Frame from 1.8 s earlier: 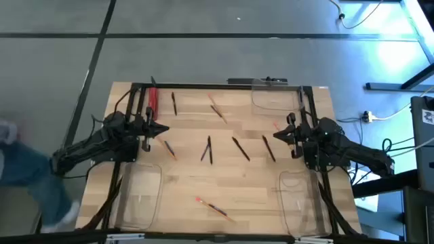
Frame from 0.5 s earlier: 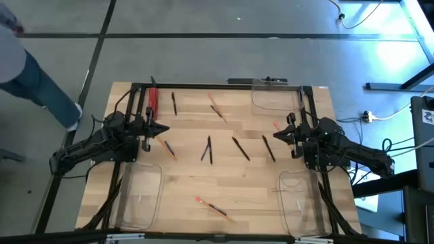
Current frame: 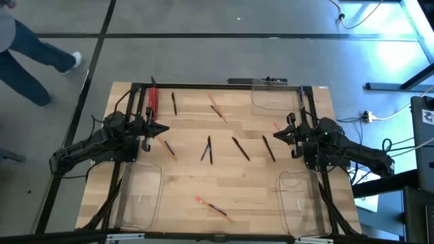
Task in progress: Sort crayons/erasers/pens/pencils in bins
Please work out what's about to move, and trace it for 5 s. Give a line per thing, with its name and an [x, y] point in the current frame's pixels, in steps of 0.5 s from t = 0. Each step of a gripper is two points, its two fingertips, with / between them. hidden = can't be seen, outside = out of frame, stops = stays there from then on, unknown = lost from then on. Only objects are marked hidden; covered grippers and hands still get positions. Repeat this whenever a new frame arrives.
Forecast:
robot's left gripper: [169, 129]/[169, 129] [169, 128]/[169, 128] [164, 114]/[164, 114] [173, 112]/[173, 112] [172, 122]/[172, 122] [156, 128]/[156, 128] [156, 132]/[156, 132] [152, 137]/[153, 137] [154, 135]/[156, 135] [150, 141]/[151, 141] [152, 140]/[155, 140]
robot's right gripper: [273, 135]/[273, 134] [273, 136]/[273, 134] [274, 137]/[273, 136] [275, 142]/[274, 141] [275, 142]/[274, 141] [275, 142]/[274, 141] [280, 140]/[280, 139] [274, 135]/[274, 134] [261, 127]/[261, 126] [257, 126]/[257, 124] [257, 126]/[257, 125]

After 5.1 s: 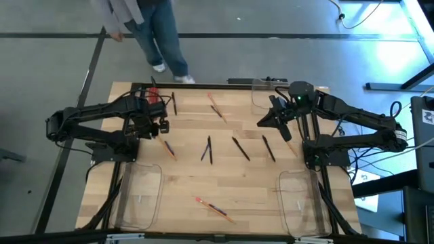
orange pencil with pink eraser: [165, 145] [165, 145] [165, 145] [165, 145] [165, 145] [165, 145] [164, 146] [161, 147] [160, 147] [163, 144] [167, 133]
robot's left gripper: [151, 138]/[155, 138] [156, 134]/[159, 133] [154, 136]/[158, 134] [153, 132]/[155, 131] [154, 134]/[157, 133] [153, 135]/[156, 133] [153, 135]/[155, 134] [154, 135]/[154, 135] [155, 134]/[155, 134] [160, 129]/[160, 129] [168, 121]/[168, 121]

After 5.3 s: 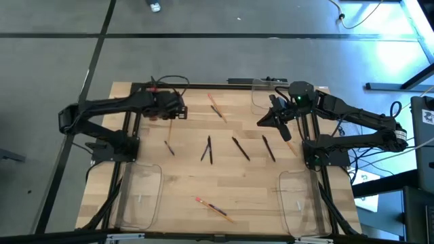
orange pencil with pink eraser: [170, 127] [165, 143] [153, 169] [142, 194] [139, 204] [140, 202] [141, 202] [141, 202] [145, 202] stops
robot's left gripper: [173, 114]/[173, 114] [171, 125]/[172, 125] [158, 158]/[159, 158] [147, 176]/[148, 176] [144, 177]/[145, 177] [145, 176]/[146, 176] [149, 179]/[150, 179] [144, 182]/[146, 182] [143, 182]/[147, 182] [149, 173]/[153, 173] [166, 159]/[169, 161]
robot's right gripper: [257, 125]/[257, 124] [257, 125]/[257, 124] [256, 125]/[256, 124] [253, 118]/[252, 117] [241, 112]/[241, 111] [238, 111]/[237, 109] [238, 111]/[237, 110] [238, 111]/[237, 110] [238, 112]/[238, 110] [238, 111]/[238, 110] [245, 114]/[245, 113]

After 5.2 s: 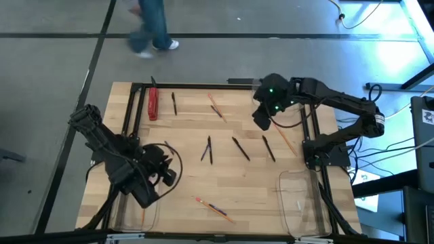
black pen: [241, 148] [241, 148] [241, 148] [241, 148] [241, 148] [241, 148] [242, 148] [244, 147] [246, 144] [252, 120] [261, 98]
robot's left gripper: [169, 156]/[172, 159] [170, 150]/[173, 153] [170, 150]/[173, 153] [170, 148]/[173, 150] stops
robot's right gripper: [252, 116]/[252, 116] [248, 121]/[249, 118] [241, 131]/[243, 128] [232, 139]/[234, 135] [233, 141]/[236, 137] [234, 143]/[236, 139] [234, 143]/[236, 140] [234, 143]/[235, 141] [233, 138]/[234, 137] [232, 123]/[232, 121] [248, 91]/[249, 88]

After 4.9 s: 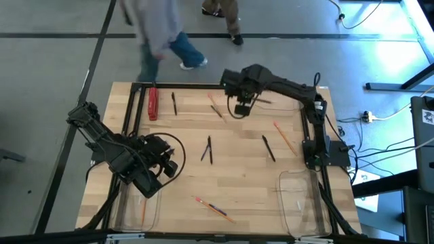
black pen: [258, 100] [270, 94] [280, 90] [275, 94] [270, 94] [268, 95] [266, 98] [263, 101] stops
robot's right gripper: [244, 97]/[245, 94] [260, 81]/[261, 78] [268, 88]/[269, 86] [261, 91]/[262, 90] [259, 89]/[259, 88] [257, 91]/[258, 89] [256, 91]/[258, 89] [257, 91]/[259, 88] [264, 89]/[267, 84] [267, 97]/[270, 92] [269, 111]/[272, 106]

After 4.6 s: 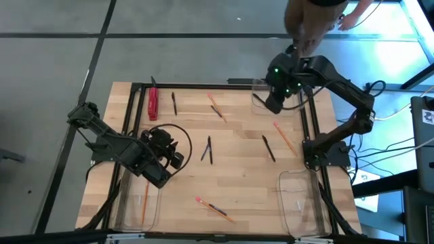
robot's right gripper: [269, 101]/[272, 96] [269, 116]/[273, 111] [253, 127]/[256, 123] [223, 125]/[223, 119] [211, 119]/[212, 114] [216, 115]/[218, 110] [212, 107]/[215, 102] stops

